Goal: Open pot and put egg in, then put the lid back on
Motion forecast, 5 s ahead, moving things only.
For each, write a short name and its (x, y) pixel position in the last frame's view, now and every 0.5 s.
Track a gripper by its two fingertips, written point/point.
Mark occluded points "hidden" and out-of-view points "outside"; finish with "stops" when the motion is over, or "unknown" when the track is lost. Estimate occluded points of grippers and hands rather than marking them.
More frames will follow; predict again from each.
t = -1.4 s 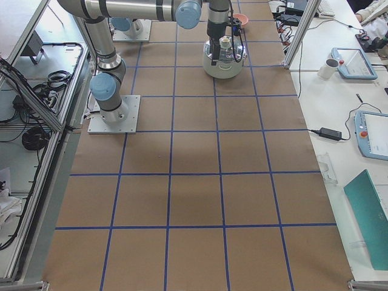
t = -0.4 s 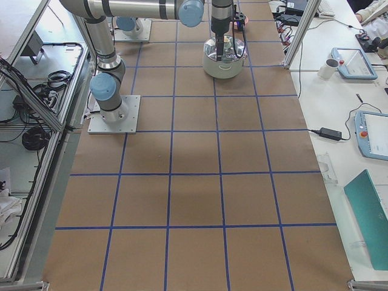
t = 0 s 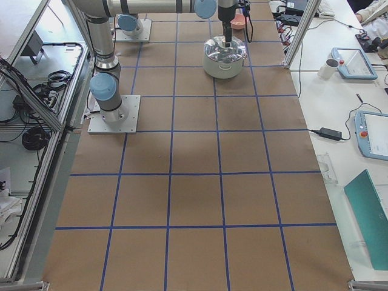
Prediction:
glass pot lid: (225, 49) (225, 49) (225, 49) (225, 49) (225, 49) (225, 49) (225, 46) (225, 48) (225, 56) (224, 65) (222, 69)
robot's left gripper: outside/(240, 0) (240, 2)/(244, 9) (244, 9)/(247, 16) (243, 14)/(244, 21) (241, 16)/(243, 23) (239, 17)/(241, 25) (238, 19)/(240, 27) (238, 21)/(239, 28) (238, 24)/(239, 28) (239, 22)/(240, 26) (237, 9)/(238, 13)
robot's right gripper: (226, 36)/(227, 47) (229, 30)/(230, 41) (229, 33)/(230, 45) (226, 35)/(227, 46) (225, 37)/(225, 46) (225, 39)/(225, 45) (225, 36)/(225, 43) (225, 35)/(225, 41) (227, 45)/(227, 52) (224, 54)/(225, 62) (223, 58)/(223, 65)

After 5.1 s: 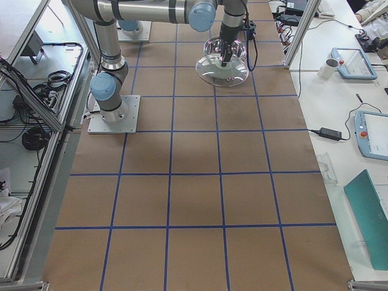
glass pot lid: (222, 70) (222, 73) (222, 77) (221, 78) (221, 79) (222, 72) (226, 57) (228, 46) stops
robot's left gripper: (237, 8)/(238, 11) (232, 19)/(234, 22) (222, 44)/(224, 49) (220, 45)/(223, 53) (215, 26)/(218, 35) outside/(203, 2) outside outside stops
robot's right gripper: (223, 58)/(224, 66) (223, 64)/(224, 72) (222, 66)/(224, 74) (222, 67)/(223, 75) (221, 68)/(223, 75) (221, 62)/(223, 69) (224, 43)/(226, 49) (228, 35)/(230, 42) stops

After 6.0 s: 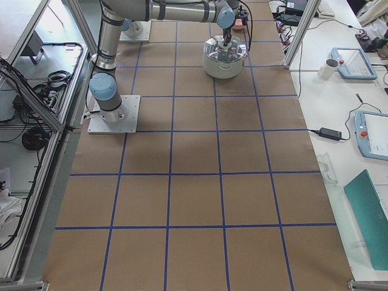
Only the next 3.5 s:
robot's right gripper: (225, 39)/(225, 45) (223, 39)/(224, 45) (223, 40)/(223, 46) (221, 31)/(222, 43) (222, 35)/(224, 46) (218, 41)/(219, 53) (216, 43)/(217, 55) (215, 44)/(216, 56)

